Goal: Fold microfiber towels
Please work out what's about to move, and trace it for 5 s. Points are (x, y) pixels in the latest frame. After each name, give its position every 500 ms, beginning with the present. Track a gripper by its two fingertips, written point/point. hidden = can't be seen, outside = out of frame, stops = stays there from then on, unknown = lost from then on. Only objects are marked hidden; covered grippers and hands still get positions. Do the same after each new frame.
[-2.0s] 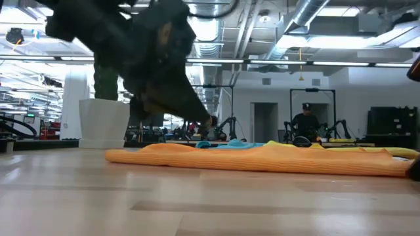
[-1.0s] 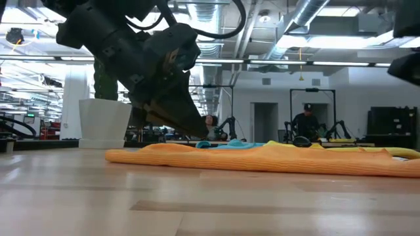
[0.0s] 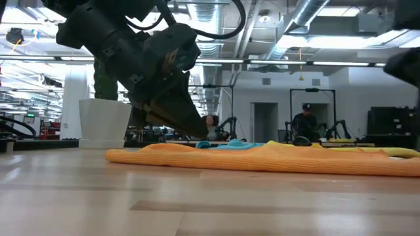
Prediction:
orange microfiber towel: (266, 158) (266, 158) (272, 157) (256, 157) (241, 156) (237, 156) stops
robot's left gripper: (206, 134)/(206, 134) (205, 135)/(205, 135) (203, 136)/(204, 136) (202, 137)/(203, 137) (202, 138)/(203, 137) (202, 138)/(203, 137) (208, 131)/(209, 131) (243, 68)/(243, 67) (246, 102)/(246, 102) (244, 113)/(244, 113) (231, 164)/(231, 164)
robot's right gripper: outside outside outside (343, 114)/(340, 114) (264, 128)/(262, 128) (256, 141)/(252, 138) (263, 77)/(258, 83) (257, 100)/(255, 105) (241, 152)/(241, 153) (250, 108)/(251, 109) (248, 155)/(249, 154)

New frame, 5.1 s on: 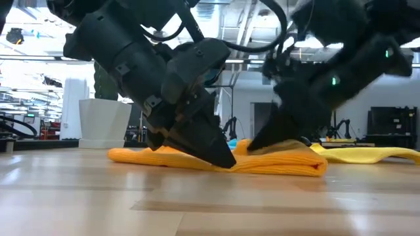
orange microfiber towel: (235, 158) (235, 159) (235, 158) (237, 157) (239, 157) (239, 157) (238, 157) (237, 157) (238, 154) (240, 149) (235, 147)
robot's left gripper: (230, 167)/(230, 167) (230, 167)/(230, 167) (231, 167)/(231, 167) (233, 167)/(233, 167) (220, 118)/(220, 118) (122, 142)/(125, 142) (117, 164)/(132, 162) (127, 160)/(127, 160) (144, 138)/(144, 138) (165, 97)/(165, 97) (162, 83)/(162, 83)
robot's right gripper: (248, 150)/(249, 149) (250, 149)/(250, 149) (269, 105)/(269, 105) (298, 180)/(297, 180) (305, 136)/(304, 136) (311, 115)/(310, 118) (312, 115)/(310, 118) (285, 109)/(285, 113) (270, 101)/(271, 105) (244, 138)/(246, 141) (216, 126)/(218, 129)

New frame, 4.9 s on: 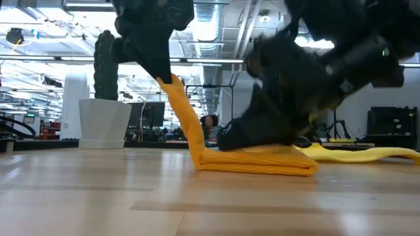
orange microfiber towel: (236, 147) (235, 146) (235, 146) (231, 145) (232, 144) (238, 145) (243, 146) (248, 147) (253, 148) (263, 146) (273, 152)
robot's left gripper: (168, 84)/(168, 84) (163, 83)/(163, 83) (164, 82)/(164, 82) (151, 88)/(151, 87) (165, 81)/(165, 81) (193, 80)/(193, 80) (217, 81)/(217, 81) (239, 88)/(239, 88) (255, 92)/(255, 92) (267, 90)/(267, 90) (278, 80)/(287, 66)
robot's right gripper: (219, 146)/(221, 148) (202, 115)/(205, 118) (186, 109)/(188, 112) (248, 46)/(248, 47) (276, 115)/(276, 116) (284, 127)/(284, 127) (309, 134)/(309, 134) (303, 136)/(303, 136) (314, 138)/(314, 138) stops

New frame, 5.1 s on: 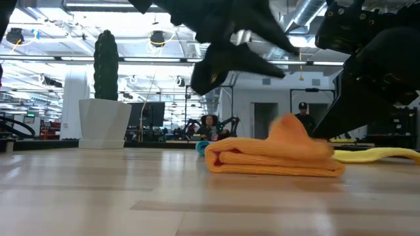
orange microfiber towel: (275, 153) (275, 154) (274, 154) (277, 155) (279, 155) (280, 155) (280, 155) (283, 156) stops
robot's left gripper: (285, 71)/(297, 53) (260, 74)/(270, 60) (241, 91)/(241, 91) (245, 93)/(245, 93) (274, 114)/(274, 114) (281, 86)/(281, 86) (276, 122)/(276, 122) (279, 110)/(279, 110) (251, 111)/(251, 111) (227, 138)/(227, 138) (247, 97)/(247, 97)
robot's right gripper: (314, 139)/(314, 139) (340, 70)/(339, 71) (283, 112)/(283, 112) (335, 124)/(335, 124) (284, 106)/(284, 107) (297, 80)/(297, 81) (296, 118)/(296, 119) (294, 142)/(294, 143) (293, 106)/(292, 107) (298, 162)/(298, 162) (285, 116)/(285, 117)

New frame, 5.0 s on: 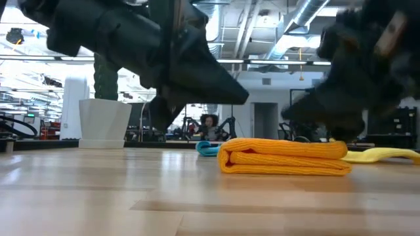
orange microfiber towel: (284, 157) (285, 158) (291, 158) (311, 157) (311, 157) (311, 157) (311, 157) (311, 157) (310, 158) (291, 151) (228, 112)
robot's left gripper: (247, 97)/(247, 97) (254, 123)/(254, 123) (247, 165)/(247, 165) (253, 89)/(253, 89) (263, 45)/(264, 41) (239, 63)/(244, 45) (222, 79)/(223, 58) outside outside outside outside
robot's right gripper: (285, 116)/(285, 117) (297, 162)/(297, 163) (313, 182)/(312, 182) (345, 137)/(344, 138) (402, 124)/(411, 142) (383, 105)/(413, 139) (286, 14)/(296, 48) (272, 60)/(271, 81) (274, 143)/(260, 146) (273, 174)/(260, 169) (244, 148)/(243, 148)

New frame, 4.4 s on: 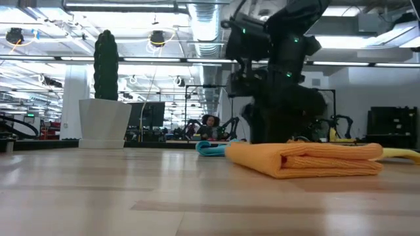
orange microfiber towel: (304, 159) (241, 120) (178, 81) hidden hidden hidden hidden (126, 30) (130, 33) (125, 28) (122, 24)
robot's left gripper: outside outside outside outside outside outside outside outside (138, 16)/outside outside (132, 3)/outside
robot's right gripper: (274, 171)/(260, 167) (260, 164)/(259, 164) (183, 59)/(183, 60) outside outside outside outside outside outside outside outside

